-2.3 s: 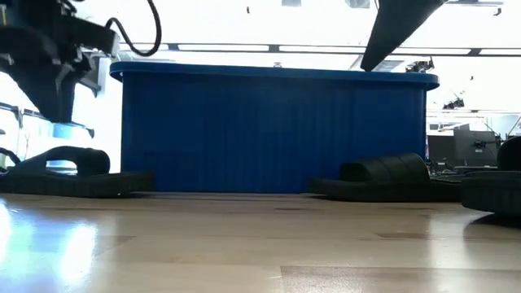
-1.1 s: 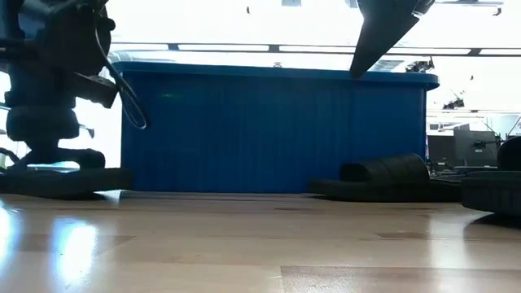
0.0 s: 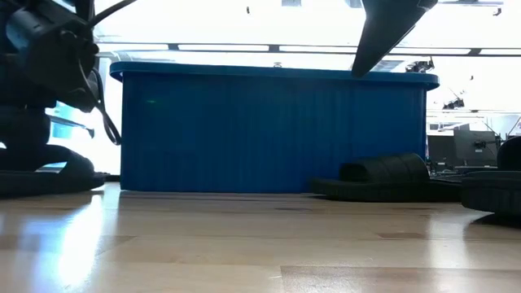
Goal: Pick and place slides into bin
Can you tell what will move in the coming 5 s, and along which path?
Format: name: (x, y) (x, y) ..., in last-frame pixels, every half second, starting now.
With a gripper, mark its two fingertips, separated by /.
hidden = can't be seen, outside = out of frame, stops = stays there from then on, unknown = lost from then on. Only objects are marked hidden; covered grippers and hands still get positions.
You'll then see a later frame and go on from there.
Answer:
black slide sandal: (41, 173) (50, 173) (83, 75) (139, 11) (195, 2) hidden hidden hidden hidden hidden hidden
robot's left gripper: (20, 147)/(19, 159) (39, 157)/(39, 158) (46, 71)/(46, 71) outside (179, 20)/(179, 20) (195, 91)/(195, 91) (186, 135)/(186, 135) (197, 141)/(197, 145) (208, 98)/(207, 102) (236, 42)/(235, 46) (239, 34)/(238, 38)
robot's right gripper: (354, 78)/(356, 78) (355, 78)/(356, 79) (355, 78)/(356, 79) (354, 78)/(356, 79) (356, 78)/(357, 79) (357, 78)/(358, 79) (370, 67)/(372, 71) (379, 58)/(383, 65) (372, 73)/(378, 77) (414, 96)/(426, 99) (451, 120)/(470, 116)

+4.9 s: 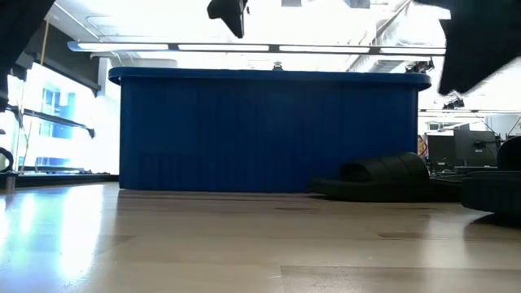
black slide sandal: (389, 180) (389, 180) (389, 180) (383, 163) (362, 101) (344, 28) (312, 12) (270, 26) hidden hidden hidden
robot's left gripper: (238, 34)/(237, 37) (239, 34)/(238, 38) (242, 35)/(240, 38) (242, 35)/(241, 38) (240, 34)/(238, 37) (226, 9)/(225, 12) (233, 1)/(233, 4) (232, 1)/(231, 4) outside outside outside
robot's right gripper: (443, 99)/(460, 97) (428, 139)/(451, 135) (398, 162)/(413, 171) (366, 161)/(376, 171) (328, 61)/(328, 61) outside outside (262, 51)/(262, 51) (235, 79)/(235, 79) (188, 109)/(188, 109) (189, 110)/(191, 113)

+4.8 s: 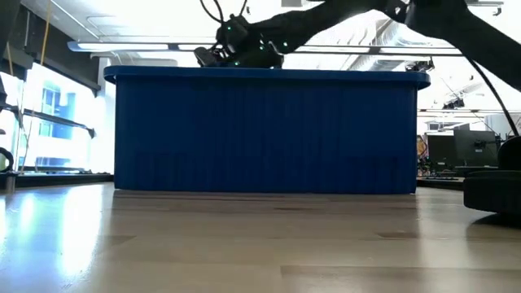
black slide sandal: (505, 181) (505, 181) (505, 181) (505, 181) (505, 181) (505, 181) (507, 180) (494, 162) (377, 74) (283, 13) (282, 47)
robot's right gripper: (182, 110)/(182, 110) (196, 113)/(203, 122) (221, 63)/(227, 74) (294, 28)/(300, 35) outside outside outside outside (489, 102)/(489, 102) outside (280, 52)/(280, 52)

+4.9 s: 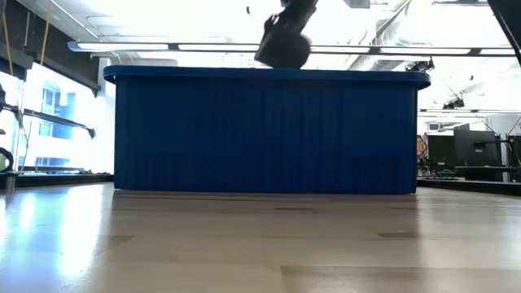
robot's left gripper: outside outside outside outside outside outside outside outside outside outside (291, 43)/(284, 50)
robot's right gripper: (290, 40)/(290, 40) (249, 105)/(249, 105) (243, 136)/(245, 132) (239, 136)/(245, 127) (243, 102)/(249, 90) (235, 97)/(243, 89) (223, 133)/(230, 131) (235, 77)/(241, 81) (307, 13)/(312, 21) outside outside

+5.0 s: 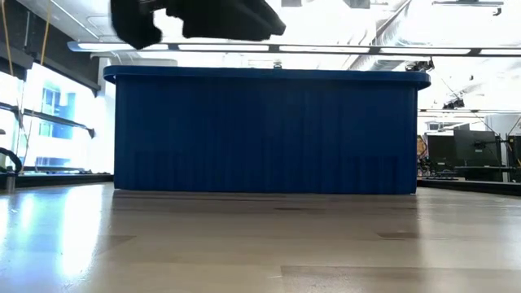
robot's left gripper: (291, 43)/(284, 50) (291, 51)/(284, 58) (291, 51)/(285, 58) (291, 52)/(284, 59) (291, 52)/(284, 59) (286, 46)/(284, 53) (296, 25)/(296, 30) (273, 24)/(273, 27) (260, 21)/(259, 23) stops
robot's right gripper: outside outside outside outside outside outside (509, 1)/(509, 1) outside (342, 70)/(342, 70) (350, 128)/(350, 128) (338, 136)/(340, 134)

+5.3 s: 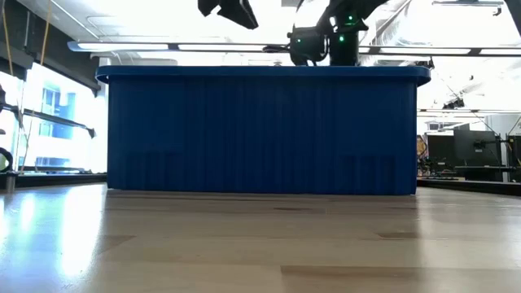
robot's left gripper: (255, 27)/(253, 30) (225, 43)/(222, 46) outside outside (82, 13)/(74, 11) (77, 27)/(69, 25) (73, 17)/(65, 15) (84, 31)/(76, 28) (86, 10)/(79, 6) (115, 24)/(108, 21) (114, 35)/(104, 32)
robot's right gripper: (338, 135)/(343, 130) (321, 103)/(331, 102) (315, 35)/(324, 38) (336, 1)/(346, 4) (355, 41)/(364, 44) (367, 21)/(372, 35) (408, 8)/(398, 34) (420, 33)/(408, 57) (430, 11)/(414, 36) (434, 18)/(418, 42) (432, 22)/(417, 45)

